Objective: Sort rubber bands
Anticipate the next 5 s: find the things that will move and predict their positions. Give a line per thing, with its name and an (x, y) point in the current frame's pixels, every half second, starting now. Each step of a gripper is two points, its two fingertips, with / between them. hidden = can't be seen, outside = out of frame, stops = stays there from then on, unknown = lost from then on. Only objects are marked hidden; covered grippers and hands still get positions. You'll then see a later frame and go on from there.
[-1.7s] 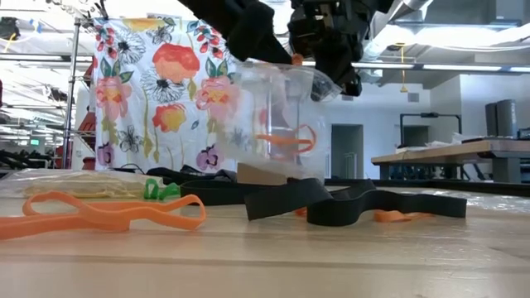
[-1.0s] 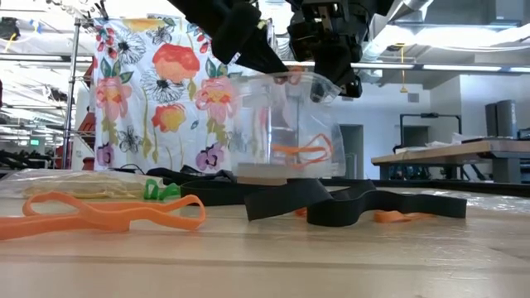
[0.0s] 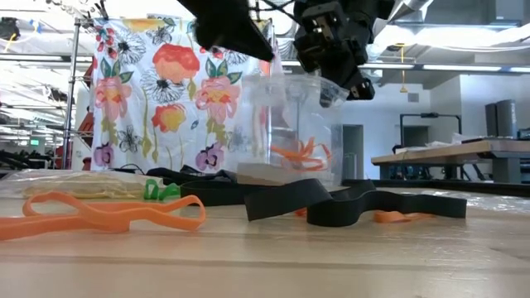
clear plastic zip bag: (290, 130) (296, 130) (299, 129) (299, 127) (299, 126) (300, 126) (301, 126) (295, 124) (290, 123) (289, 122) (302, 126)
thin orange rubber band: (301, 156) (309, 155) (312, 154) (313, 154) (313, 153) (313, 153) (314, 154) (308, 151) (303, 151) (302, 151) (327, 150)
small orange rubber band: (303, 152) (309, 150) (311, 149) (312, 148) (313, 147) (314, 147) (315, 147) (308, 146) (303, 146) (302, 146) (323, 149)
orange rubber band loop: (73, 206) (73, 206) (79, 207) (85, 207) (83, 207) (127, 167) (241, 66) (281, 22) (291, 39) (293, 46) (292, 69)
robot's left gripper: (273, 54)/(276, 60) (207, 102)/(196, 99) (142, 210)/(119, 215) (119, 217)/(91, 224) (115, 218)/(86, 226) (144, 206)/(143, 206) (240, 68)/(240, 68) (286, 29)/(286, 29) (297, 38)/(297, 38) (295, 45)/(295, 45) (294, 79)/(294, 79)
robot's right gripper: (321, 103)/(321, 103) (324, 108)/(324, 108) (330, 101)/(330, 102) (332, 99)/(332, 99) (333, 98)/(333, 99) (333, 98)/(333, 99) (334, 98)/(334, 99) (330, 96)/(331, 96) (327, 97)/(328, 98) (324, 96)/(324, 96) (321, 95)/(322, 95)

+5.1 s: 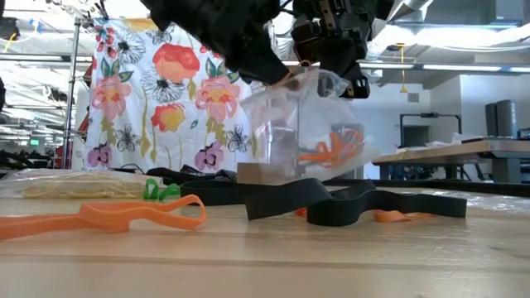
clear plastic zip bag: (305, 127) (299, 125) (305, 129) (306, 130) (298, 126) (295, 125) (293, 125) (295, 124) stops
thin orange rubber band: (333, 150) (320, 151) (329, 150) (327, 151) (316, 154) (309, 154) stops
small orange rubber band: (328, 150) (310, 151) (318, 154) (314, 157) (300, 158) (292, 156) (290, 155) (292, 156) stops
orange rubber band loop: (291, 74) (291, 70) (283, 87) (277, 91) (286, 79) (296, 79) (304, 77) stops
robot's left gripper: (297, 84)/(297, 84) (299, 80)/(299, 80) (294, 87)/(296, 84) (285, 96)/(289, 93) (303, 69)/(303, 69) (307, 65)/(307, 65) (299, 63)/(299, 63) (280, 50)/(280, 50) (260, 67)/(258, 65) (267, 102)/(266, 107) (294, 97)/(291, 103)

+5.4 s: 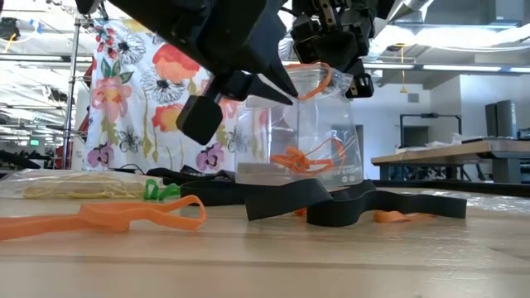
clear plastic zip bag: (298, 124) (298, 124) (303, 127) (301, 126) (300, 124) (305, 125) (312, 124) (316, 125) (318, 125) (323, 125) (323, 124)
thin orange rubber band: (309, 156) (309, 156) (314, 156) (312, 156) (310, 156) (317, 154) (324, 153) (327, 154) (328, 154) (334, 156) (333, 155)
small orange rubber band: (294, 159) (294, 159) (298, 160) (296, 159) (294, 158) (301, 155) (308, 155) (311, 157) (313, 158) (318, 158) (318, 158)
orange rubber band loop: (307, 81) (310, 80) (311, 82) (313, 80) (315, 77) (323, 77) (328, 77) (330, 78) stops
robot's left gripper: (293, 96)/(290, 102) (303, 84)/(300, 90) (304, 86)/(302, 91) (313, 66)/(313, 66) (317, 52)/(317, 52) outside (252, 8)/(252, 8) outside (266, 55)/(273, 54) (303, 77)/(318, 71) (312, 77)/(317, 75)
robot's right gripper: (322, 90)/(322, 91) (322, 90)/(323, 91) (322, 90)/(322, 91) (322, 90)/(322, 91) (328, 90)/(328, 90) (335, 87)/(335, 88) (341, 88)/(341, 88) (343, 89)/(343, 89) (344, 88)/(344, 89) (349, 88)/(349, 88) (349, 88)/(349, 88)

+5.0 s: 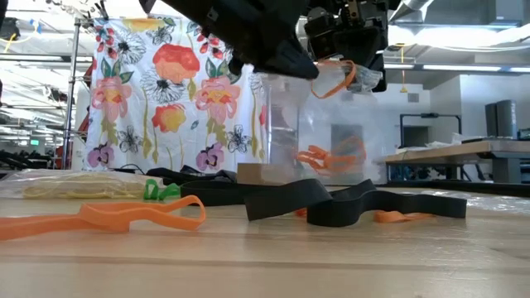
clear plastic zip bag: (323, 124) (311, 122) (309, 119) (312, 121) (322, 125) (349, 127) (345, 125) (340, 124) (332, 122) (321, 116) (309, 108)
thin orange rubber band: (333, 155) (318, 154) (317, 152) (323, 153) (338, 156) (371, 147) (369, 147) (360, 150) (348, 153) (334, 152) (320, 148)
small orange rubber band: (318, 158) (301, 152) (299, 151) (306, 155) (322, 164) (360, 163) (353, 164) (340, 167) (330, 166) (317, 162) (302, 155)
orange rubber band loop: (333, 79) (303, 20) (308, 32) (319, 47) (329, 54) (315, 86) (316, 84) (308, 81) (298, 79) (294, 72) (293, 64)
robot's left gripper: (312, 77)/(317, 75) (299, 12)/(299, 12) (307, 27)/(307, 27) (308, 40)/(308, 40) (327, 56)/(327, 56) (318, 87)/(318, 87) (326, 92)/(326, 92) (325, 88)/(331, 83) (287, 82)/(295, 77) (289, 68)/(298, 63) (244, 30)/(254, 32)
robot's right gripper: (349, 88)/(349, 88) (346, 87)/(346, 88) (344, 79)/(345, 80) (343, 80)/(343, 80) (336, 80)/(337, 81) (332, 77)/(332, 78) (332, 70)/(332, 70) (332, 70)/(333, 71) (333, 70)/(333, 71) (334, 68)/(334, 69) (354, 74)/(355, 74)

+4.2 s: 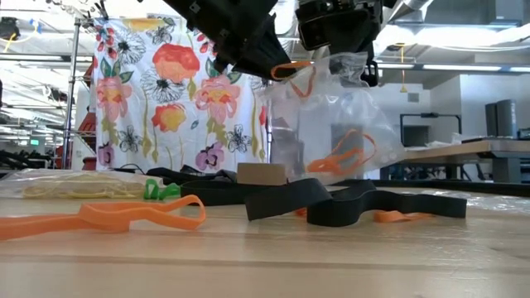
clear plastic zip bag: (328, 121) (316, 113) (304, 105) (300, 105) (309, 116) (317, 127) (328, 119) (334, 114) stops
thin orange rubber band: (343, 154) (329, 150) (314, 146) (309, 147) (318, 154) (326, 161) (340, 158) (347, 157) stops
small orange rubber band: (325, 166) (311, 159) (296, 152) (291, 151) (300, 159) (310, 167) (319, 165) (323, 164) stops
orange rubber band loop: (294, 78) (293, 69) (293, 60) (298, 70) (313, 109) (327, 147) (338, 143) (344, 141) stops
wide orange rubber band: (143, 213) (143, 213) (143, 213) (143, 213) (143, 213) (143, 213) (143, 213) (142, 213) (141, 213) (147, 201) (184, 138)
robot's left gripper: (285, 80)/(293, 76) (285, 64)/(294, 61) (212, 6)/(222, 8) (200, 4)/(210, 5) (201, 5)/(211, 5) (196, 60)/(199, 57) (165, 173)/(155, 166) (187, 216)/(172, 212) (205, 189)/(191, 186) (191, 184)/(174, 181) (185, 223)/(172, 223)
robot's right gripper: (333, 70)/(333, 71) (334, 68)/(334, 69) (329, 57)/(329, 58) (326, 53)/(326, 54) (326, 55)/(326, 56) (342, 83)/(342, 83) (356, 69)/(357, 70) (361, 65)/(361, 66) (362, 65)/(362, 66) (367, 61)/(367, 62) (367, 61)/(367, 62)

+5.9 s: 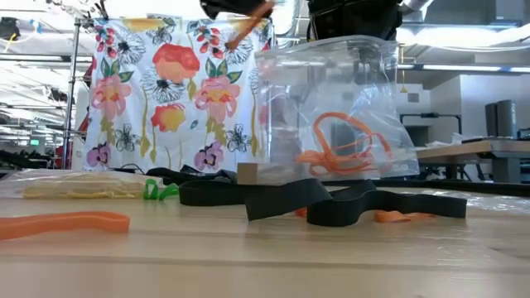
clear plastic zip bag: (332, 112) (334, 110) (336, 109) (338, 108) (340, 107) (345, 106) (346, 104) (335, 102) (328, 99) stops
thin orange rubber band: (344, 155) (350, 152) (356, 150) (361, 147) (363, 146) (367, 144) (365, 143) (351, 144) (339, 146) (337, 147) (335, 147)
small orange rubber band: (319, 161) (325, 161) (330, 161) (336, 161) (337, 161) (339, 161) (336, 160) (322, 157) (311, 156) (308, 156) (305, 155)
orange rubber band loop: (343, 137) (346, 136) (349, 135) (352, 134) (354, 132) (354, 130) (353, 130) (341, 130) (334, 127) stops
wide orange rubber band: (251, 24) (272, 29) (293, 33) (315, 38) (310, 42) (306, 47) (307, 43) (305, 37) (303, 29) (301, 23) hidden
robot's left gripper: (268, 19)/(268, 19) (315, 27)/(315, 27) (330, 16)/(330, 16) (335, 47)/(335, 47) (327, 62)/(327, 62) (331, 54)/(332, 48) (327, 54)/(330, 45) (324, 52)/(327, 42) (323, 46)/(328, 39) (315, 24)/(320, 16) (257, 45)/(258, 42)
robot's right gripper: (364, 60)/(364, 61) (363, 60)/(363, 61) (356, 56)/(356, 57) (352, 50)/(353, 51) (351, 40)/(351, 41) (352, 40)/(352, 41) (352, 40)/(352, 41) (354, 40)/(354, 41) (354, 41)/(354, 42) (357, 41)/(357, 42) (392, 59)/(392, 60)

